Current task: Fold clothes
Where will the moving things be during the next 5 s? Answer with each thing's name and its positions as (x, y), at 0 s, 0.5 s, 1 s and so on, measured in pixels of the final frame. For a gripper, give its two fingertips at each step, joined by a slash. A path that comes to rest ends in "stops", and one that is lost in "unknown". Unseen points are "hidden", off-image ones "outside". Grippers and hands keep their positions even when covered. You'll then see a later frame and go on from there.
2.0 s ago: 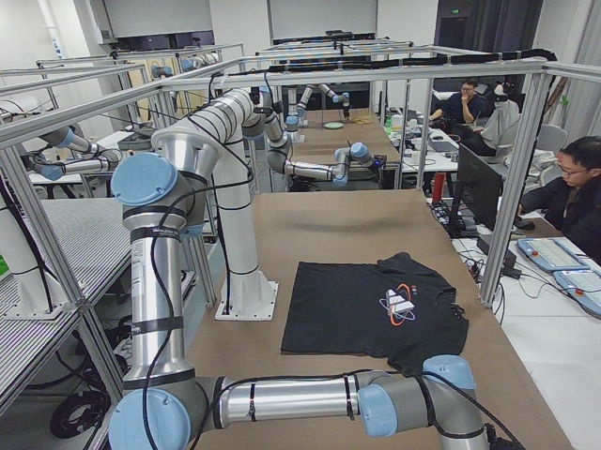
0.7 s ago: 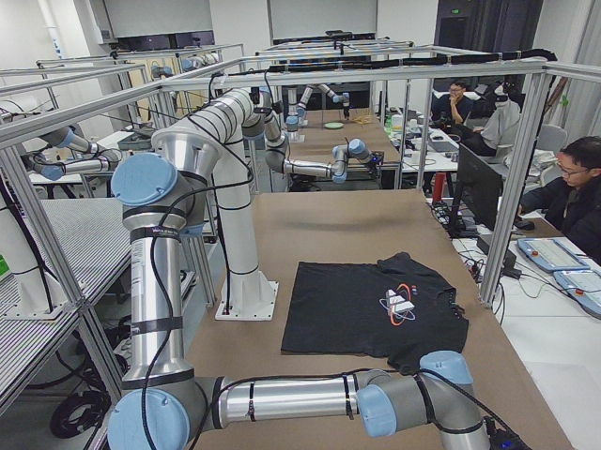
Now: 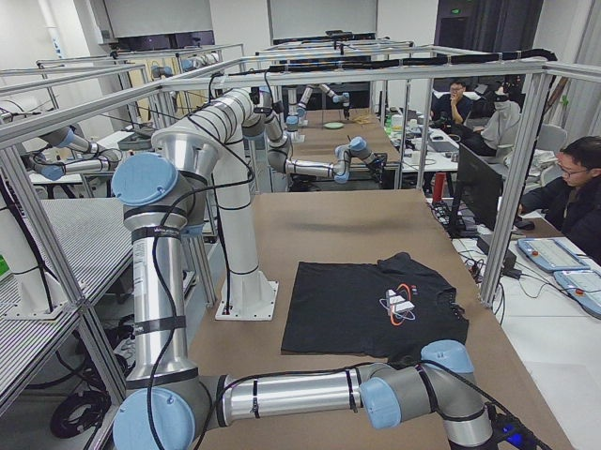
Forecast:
left gripper: (380, 187)/(383, 184) (389, 200)/(391, 197) (398, 214)/(399, 211) (406, 226)/(406, 223) (406, 229)/(406, 226) (407, 233)/(407, 230) stops
right gripper: outside outside outside (471, 428)/(476, 423) (456, 415)/(460, 409) (441, 402)/(444, 396) (432, 392)/(435, 387) (430, 385)/(432, 381) (428, 377)/(429, 375) (429, 369)/(431, 367) (429, 342)/(430, 340)

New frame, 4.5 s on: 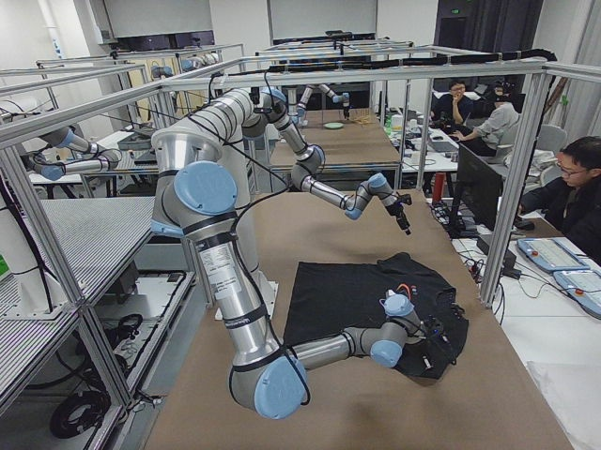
left gripper: (408, 234)/(408, 232) (409, 235)/(409, 232) (410, 235)/(410, 232) (410, 236)/(410, 234) (407, 243)/(407, 240) (405, 250)/(405, 247) (403, 255)/(403, 253) (402, 256)/(402, 254) (402, 257)/(402, 255) (404, 254)/(404, 253) (406, 251)/(406, 249)
right gripper: (429, 368)/(431, 367) (429, 342)/(430, 340) (428, 315)/(430, 313) (428, 292)/(429, 290) (429, 290)/(431, 288) (431, 288)/(433, 286) (432, 287)/(434, 285) (431, 287)/(433, 285) stops

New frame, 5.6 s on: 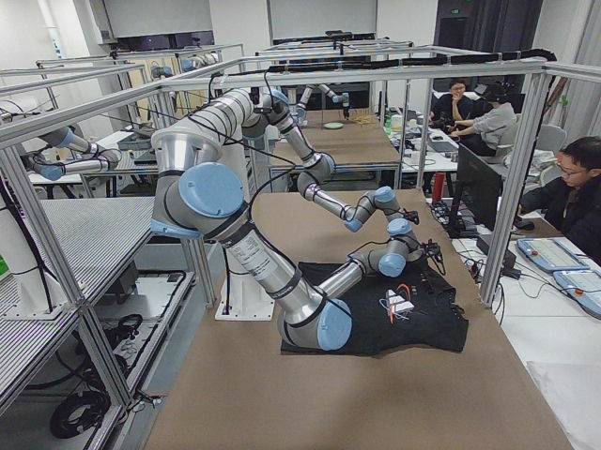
left gripper: (415, 252)/(415, 250) (422, 265)/(422, 263) (420, 275)/(420, 273) (419, 279)/(419, 277) (419, 282)/(419, 280) (418, 284)/(418, 281) (418, 285)/(418, 281) (416, 284)/(416, 278) (404, 268)/(405, 263) (385, 256)/(386, 252) (363, 246)/(364, 243)
right gripper: (430, 293)/(432, 292) (430, 295)/(432, 294) (430, 299)/(432, 298) (430, 301)/(432, 298) (431, 301)/(433, 298) (431, 302)/(433, 298) (432, 302)/(434, 297) (432, 303)/(433, 296) (424, 305)/(426, 298) (394, 314)/(397, 308) (354, 327)/(357, 321)

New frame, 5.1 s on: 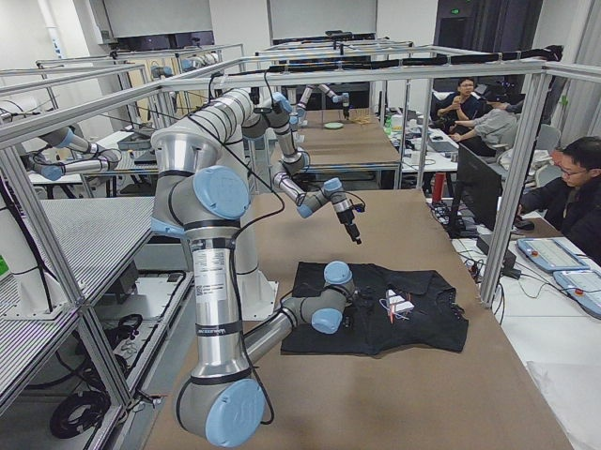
left gripper: (359, 244)/(360, 241) (348, 245)/(349, 242) (338, 246)/(339, 243) (338, 246)/(339, 243) (338, 247)/(339, 244) (338, 247)/(339, 244) (338, 247)/(339, 245) (332, 250)/(333, 247) (321, 255)/(322, 252) (312, 259)/(312, 256) (303, 263)/(303, 261)
right gripper: (346, 329)/(349, 323) (319, 342)/(324, 336) (295, 355)/(300, 347) (289, 356)/(293, 349) (284, 357)/(287, 350) (284, 355)/(286, 351) (284, 354)/(286, 351) (285, 350)/(287, 348) (287, 343)/(289, 341) (289, 341)/(291, 339) (291, 340)/(293, 338)

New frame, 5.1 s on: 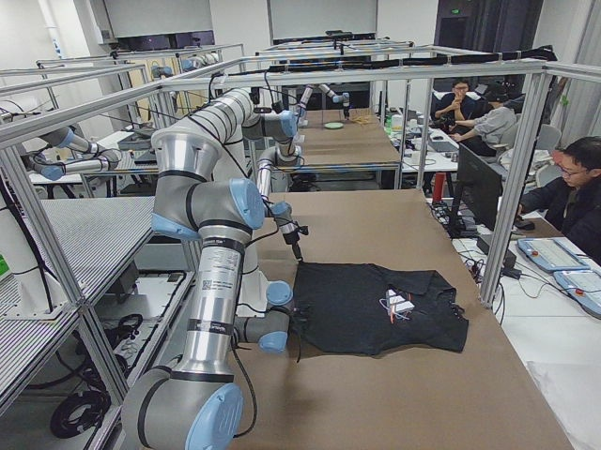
black printed T-shirt: (375, 308) (375, 308) (375, 308) (369, 306) (355, 303) (340, 300) (338, 301) (347, 304) (353, 306) stops
left gripper: (301, 263)/(301, 262) (300, 262)/(300, 261) (299, 261)/(299, 259) (296, 254)/(297, 253) (293, 240)/(295, 239) (290, 225)/(292, 225) (301, 223)/(303, 223) (324, 231)/(326, 231) (341, 237)/(343, 236) (348, 239)/(350, 238) (355, 241)/(357, 240)
right gripper: (291, 339)/(293, 337) (291, 339)/(293, 337) (291, 338)/(293, 336) (291, 335)/(293, 333) (291, 327)/(293, 325) (290, 319)/(292, 318) (307, 321)/(308, 320) (337, 332)/(339, 330) (359, 337)/(360, 335) (367, 336)/(369, 334) (376, 335)/(378, 333)

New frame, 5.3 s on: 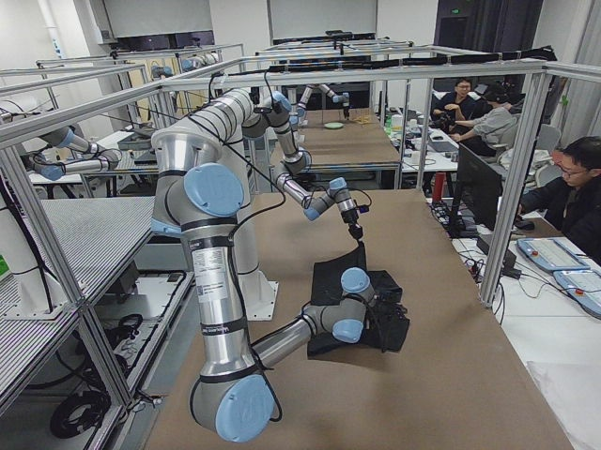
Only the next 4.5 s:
left gripper: (360, 242)/(362, 241) (364, 241)/(366, 240) (368, 241)/(370, 240) (369, 242)/(371, 241) (370, 243)/(373, 242) (370, 242)/(377, 242) (371, 241)/(380, 241) stops
right gripper: (382, 334)/(384, 332) (390, 331)/(392, 329) (397, 330)/(399, 328) (398, 337)/(400, 335) (399, 340)/(403, 337) (400, 336)/(406, 333) (387, 338)/(395, 334) (364, 343)/(372, 339) (341, 349)/(349, 345) (329, 352)/(336, 348)

